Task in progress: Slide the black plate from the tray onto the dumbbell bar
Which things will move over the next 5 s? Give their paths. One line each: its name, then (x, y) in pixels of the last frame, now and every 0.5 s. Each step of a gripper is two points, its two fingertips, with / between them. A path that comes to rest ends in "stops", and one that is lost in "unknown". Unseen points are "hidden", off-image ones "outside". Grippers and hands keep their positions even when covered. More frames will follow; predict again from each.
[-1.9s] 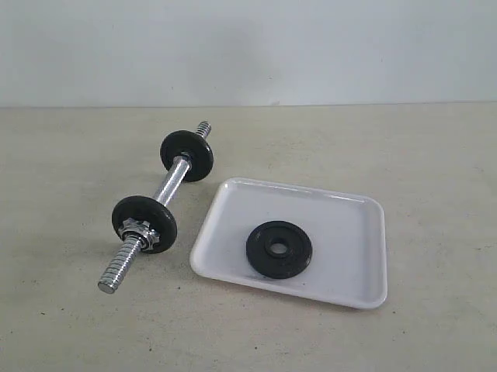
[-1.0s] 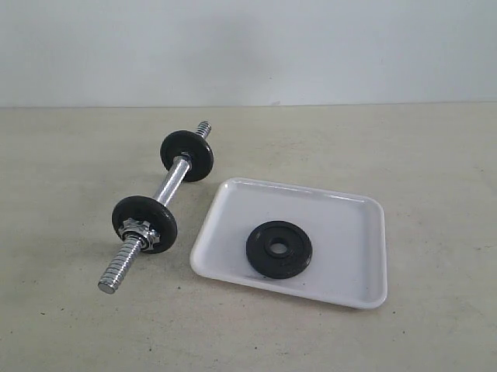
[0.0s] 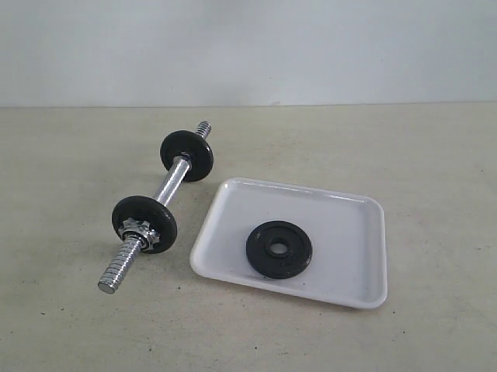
robot's left gripper: outside (14, 10)/(17, 11) (57, 12)/(59, 11) (27, 3)/(29, 2) (40, 84)/(43, 83) (71, 120)/(74, 121) (43, 167)/(47, 168) (50, 182)/(53, 184) (22, 148)/(24, 152) outside (65, 156)/(68, 157)
robot's right gripper: outside outside outside outside (383, 156)/(383, 156) (330, 182)/(330, 182) (330, 182)/(330, 182) (317, 173)/(317, 173) (306, 164)/(306, 164) (290, 150)/(290, 150) (351, 199)/(351, 199)

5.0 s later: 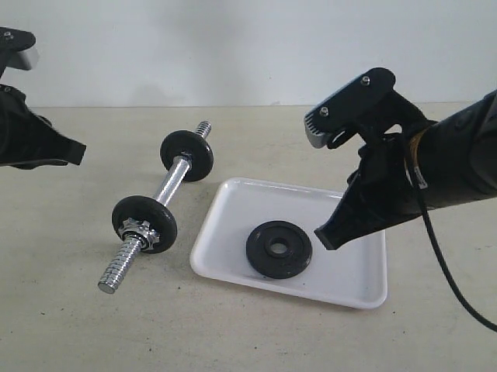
chrome dumbbell with black plates: (160, 200) (160, 200) (160, 200) (160, 200) (160, 200) (160, 200) (160, 200) (161, 200) (154, 198) (145, 195) (142, 195)
robot's left gripper: (65, 156)/(68, 157) (106, 160)/(109, 161) (148, 158)/(150, 159) (164, 164)/(173, 168) (153, 163)/(189, 177) (161, 181)/(195, 195) (170, 175)/(203, 191) (175, 170)/(207, 181) (178, 175)/(197, 182) (170, 180)/(182, 187) (170, 180)/(182, 188)
robot's right gripper: (351, 199)/(351, 199) (348, 215)/(348, 215) (346, 213)/(346, 213) (347, 212)/(347, 212) (346, 211)/(346, 211) (333, 199)/(333, 199) (334, 197)/(334, 197) (332, 193)/(332, 193) (332, 193)/(332, 193) (333, 194)/(333, 194) (338, 198)/(338, 198)

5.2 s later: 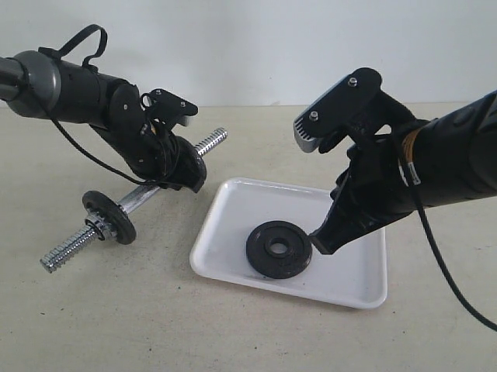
chrome dumbbell with black plates: (141, 195) (141, 195) (141, 195) (141, 195) (141, 195) (141, 195) (134, 199) (124, 201) (124, 195) (134, 199) (152, 201)
robot's left gripper: (170, 180)/(182, 188) (170, 180)/(182, 188) (170, 180)/(182, 188) (170, 180)/(182, 188) (170, 181)/(182, 188) (170, 181)/(182, 188) (164, 183)/(176, 191) (152, 174)/(166, 182) (148, 167)/(162, 175) (159, 176)/(172, 183) (180, 176)/(193, 186)
robot's right gripper: (338, 198)/(338, 198) (338, 198)/(338, 198) (338, 198)/(338, 198) (338, 198)/(338, 198) (338, 198)/(338, 198) (337, 197)/(337, 197) (335, 187)/(335, 187) (340, 179)/(340, 179) (334, 175)/(334, 175) (355, 182)/(355, 182) (343, 221)/(343, 221)

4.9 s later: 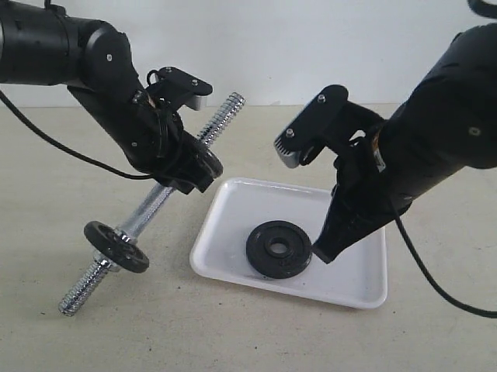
chrome dumbbell with black plates: (155, 201) (141, 203) (133, 202) (120, 197) (113, 198) (111, 197) (101, 174) (98, 178) stops
robot's left gripper: (182, 179)/(195, 188) (167, 176)/(181, 186) (157, 177)/(171, 187) (147, 170)/(162, 181) (140, 170)/(155, 181) (139, 168)/(154, 179) (128, 144)/(144, 156) (125, 149)/(141, 161) stops
robot's right gripper: (343, 213)/(343, 213) (303, 217)/(303, 217) (310, 242)/(310, 242) (279, 236)/(279, 236) (288, 237)/(289, 236) (236, 249)/(297, 220) (244, 246)/(311, 222) (243, 245)/(310, 221) (245, 266)/(308, 242) (247, 270)/(311, 244) (247, 270)/(311, 244)

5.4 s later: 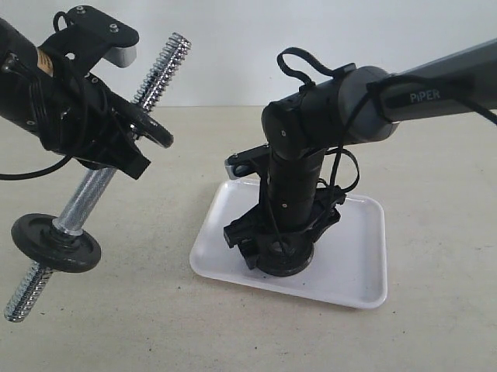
black weight plate: (281, 248) (278, 245) (273, 244) (273, 237) (294, 205) (312, 144) (286, 113) (261, 88) (241, 84) (234, 87) (233, 86)
chrome dumbbell with black plates: (97, 181) (97, 181) (93, 186) (92, 187) (91, 188) (89, 189) (82, 192) (77, 193) (75, 190) (75, 188) (85, 184)
robot's left gripper: (125, 150)/(140, 162) (124, 151)/(140, 163) (122, 155)/(137, 168) (121, 158)/(136, 170) (120, 159)/(135, 172) (120, 159)/(135, 172) (115, 168)/(127, 183) (116, 170)/(124, 188) (117, 171)/(123, 190) (118, 170)/(123, 190) (129, 164)/(134, 185)
robot's right gripper: (250, 266)/(305, 244) (248, 264)/(303, 242) (248, 269)/(295, 238) (248, 271)/(288, 233) (268, 226)/(304, 183) (285, 161)/(314, 137) (269, 138)/(287, 109) (241, 97)/(263, 75) (213, 107)/(234, 80) stops

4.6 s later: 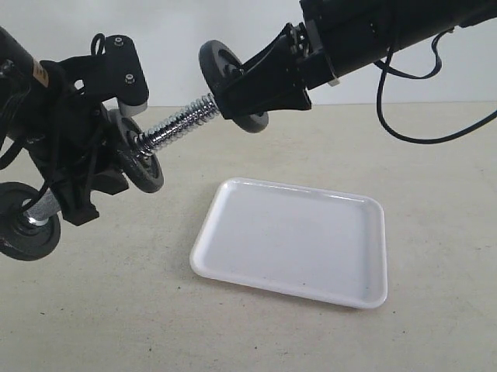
black weight plate: (234, 87) (233, 85) (231, 83) (230, 85) (217, 95) (196, 108) (195, 112) (190, 120) (160, 140) (154, 141) (156, 137)
chrome dumbbell with black plates: (75, 188) (88, 184) (92, 184) (94, 183) (95, 183) (103, 178) (102, 181) (101, 184) (95, 191) (98, 205) (118, 215)
robot's left gripper: (119, 169)/(123, 189) (130, 164)/(135, 185) (134, 164)/(140, 184) (138, 164)/(143, 184) (138, 164)/(143, 184) (145, 158)/(150, 178) (144, 161)/(150, 181) (143, 163)/(149, 182) (136, 171)/(142, 191) (115, 178)/(130, 190) (138, 191)/(155, 198)
robot's right gripper: (213, 106)/(234, 80) (212, 105)/(234, 79) (211, 103)/(233, 78) (212, 105)/(232, 76) (203, 108)/(224, 87) (172, 129)/(197, 101) (172, 132)/(200, 110) (171, 135)/(201, 112) (168, 130)/(203, 106) (248, 196)/(273, 175) (298, 207)/(298, 207)

